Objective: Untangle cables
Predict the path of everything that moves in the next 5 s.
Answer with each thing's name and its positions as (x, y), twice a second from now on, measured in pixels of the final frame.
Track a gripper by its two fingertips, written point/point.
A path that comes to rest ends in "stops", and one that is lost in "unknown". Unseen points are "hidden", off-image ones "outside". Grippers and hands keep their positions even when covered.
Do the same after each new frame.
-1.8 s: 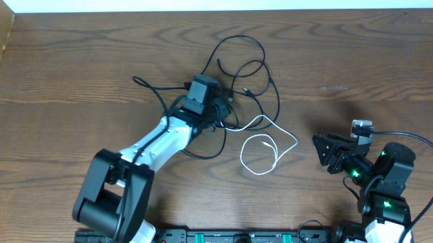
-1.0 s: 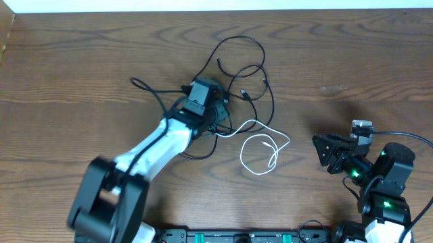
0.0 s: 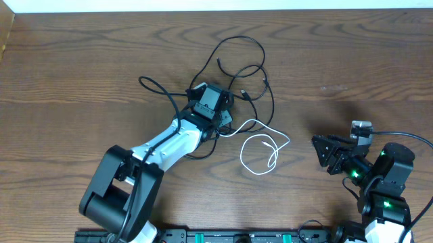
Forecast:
white cable: (260, 144) (260, 144) (260, 144) (260, 144) (260, 144) (260, 144) (261, 142) (261, 144) (262, 145) (264, 150) (267, 155)
shorter black cable: (230, 82) (230, 82) (230, 82) (230, 82) (230, 82) (230, 82) (233, 83) (249, 85) (266, 87) (279, 92) (290, 97)
longer black cable: (232, 114) (232, 114) (232, 114) (232, 114) (232, 114) (231, 114) (231, 115) (240, 114) (249, 113) (256, 116) (262, 120)
robot's left gripper: (218, 114)/(219, 114) (209, 115)/(210, 114) (208, 117)/(209, 117) (202, 113)/(208, 110) (189, 141)/(201, 124) (205, 127)/(207, 120) (210, 125)/(211, 124) (216, 105)/(217, 104) (236, 107)/(237, 107) (248, 116)/(249, 116) (257, 112)/(258, 112)
robot's right gripper: (314, 138)/(326, 137) (314, 138)/(326, 137) (314, 138)/(326, 137) (308, 138)/(320, 135) (308, 138)/(318, 136) (306, 138)/(315, 138) (304, 139)/(312, 138) (266, 161)/(270, 155) (280, 133)/(280, 133) (273, 123)/(273, 123) (266, 123)/(266, 123)

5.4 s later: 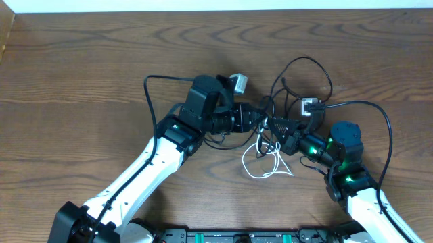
white cable: (267, 155) (265, 159) (259, 154) (254, 150) (255, 153) (255, 158) (256, 169) (252, 164) (241, 175) (240, 179) (239, 185)
shorter black cable: (294, 99) (298, 103) (281, 101) (271, 99) (271, 100) (272, 100) (269, 101) (266, 106) (263, 123) (261, 126) (260, 126)
longer black cable: (264, 122) (267, 124) (254, 124) (246, 124) (246, 125) (246, 125) (246, 128) (244, 128) (245, 144) stops
robot's left gripper: (264, 115)/(265, 115) (273, 118)/(273, 118) (231, 101)/(232, 100) (229, 103)/(230, 102) (234, 108)/(234, 107) (230, 110)/(230, 109) (225, 116)/(231, 109) (221, 119)/(226, 113) (206, 120)/(215, 111) (169, 139)/(183, 120) (169, 140)/(183, 121)
robot's right gripper: (268, 121)/(268, 121) (269, 118)/(269, 118) (277, 128)/(287, 125) (253, 152)/(267, 135) (253, 145)/(265, 131) (253, 144)/(253, 144) (251, 145)/(251, 145) (253, 137)/(253, 137) (241, 150)/(241, 150) (238, 159)/(237, 157) (233, 143)/(236, 132)

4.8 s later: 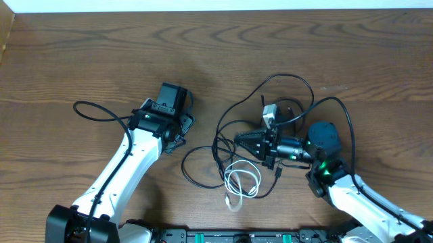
white cable: (242, 183) (236, 187) (236, 186) (236, 185) (235, 185) (232, 186) (218, 176) (264, 143) (380, 82) (352, 90) hidden
robot's right gripper: (235, 139)/(235, 137) (232, 162)/(238, 144) (227, 180)/(243, 171) (231, 184)/(254, 175) (219, 193)/(241, 182) (224, 201)/(237, 195) (210, 185)/(210, 185) (246, 140)/(246, 140) (357, 82)/(357, 82) (367, 84)/(367, 84) outside

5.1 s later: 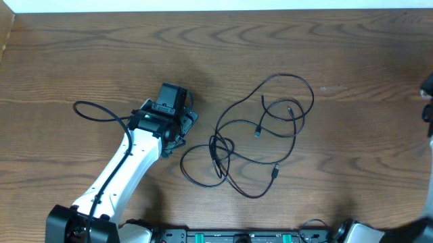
white cable: hidden (427, 99) (424, 109) (424, 119) hidden (424, 119) stops
shorter black cable: (260, 126) (260, 126) (260, 126) (260, 126) (260, 126) (260, 126) (260, 123) (261, 118) (285, 123) (300, 125) (302, 126)
longer black cable: (241, 142) (241, 142) (241, 142) (241, 142) (241, 142) (241, 142) (241, 140) (242, 136) (271, 129) (280, 129) (281, 129)
robot's left gripper: (166, 144)/(185, 118) (166, 144)/(185, 118) (166, 144)/(185, 118) (166, 144)/(185, 118) (166, 144)/(185, 118) (166, 144)/(185, 118) (166, 144)/(185, 118) (166, 144)/(185, 118) (166, 144)/(185, 118) (166, 143)/(185, 118) (154, 149)/(173, 123)
robot's right gripper: outside outside outside outside (379, 72)/(403, 90) (297, 106)/(321, 112) (291, 118)/(292, 118) (280, 77)/(280, 77) (309, 74)/(311, 74) (276, 118)/(303, 122) (237, 136)/(264, 129)

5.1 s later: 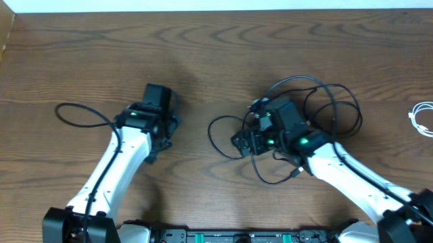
shorter black cable: (302, 126) (269, 121) (243, 119) (238, 124) (233, 128) (208, 111) (206, 108) (219, 114) (227, 119) stops
longer black cable: (281, 129) (260, 124) (243, 121) (243, 124) (242, 126) (217, 116) (216, 113) (230, 116) (238, 119) stops
robot's left gripper: (148, 152)/(165, 125) (148, 160)/(167, 133) (187, 131)/(209, 115) (211, 123)/(231, 107) (204, 129)/(205, 128) (154, 129)/(155, 128) (181, 106)/(182, 106) (199, 107)/(200, 107) (212, 113)/(213, 113) stops
robot's right gripper: (231, 139)/(256, 130) (215, 102)/(215, 102) (220, 105)/(220, 105) (221, 106)/(221, 106) (233, 103)/(233, 103) (290, 120)/(290, 120) (253, 118)/(263, 115) (226, 128)/(234, 121) (221, 113)/(230, 108) (220, 108)/(229, 103) (220, 109)/(229, 105)

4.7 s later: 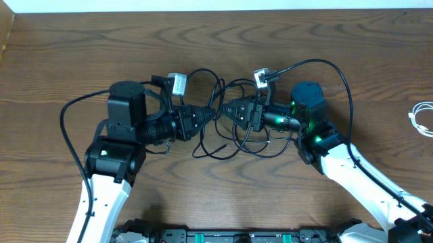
shorter black cable: (228, 120) (226, 119) (226, 119) (232, 125) (231, 127) (229, 139) (229, 146) (229, 146) (232, 150) (238, 157) (240, 161)
longer black cable: (239, 119) (239, 119) (239, 119) (244, 124) (244, 132) (245, 144) (246, 150) (246, 150) (244, 155) (239, 165) (237, 169)
robot's left gripper: (213, 113)/(214, 113) (211, 110)/(212, 110) (206, 110)/(207, 110) (221, 113)/(222, 113) (227, 94)/(228, 95) (227, 89)/(233, 96) (225, 89)/(232, 95) (195, 115)/(208, 108) (218, 131)/(219, 131) (205, 127)/(207, 126) (189, 130)/(203, 125)
robot's right gripper: (220, 107)/(229, 103) (220, 114)/(231, 112) (219, 115)/(231, 112) (219, 110)/(238, 111) (226, 106)/(250, 109) (232, 129)/(255, 128) (235, 135)/(260, 133) (254, 136)/(285, 136) (264, 139)/(296, 139) (297, 139)/(330, 148) (253, 134)/(265, 132)

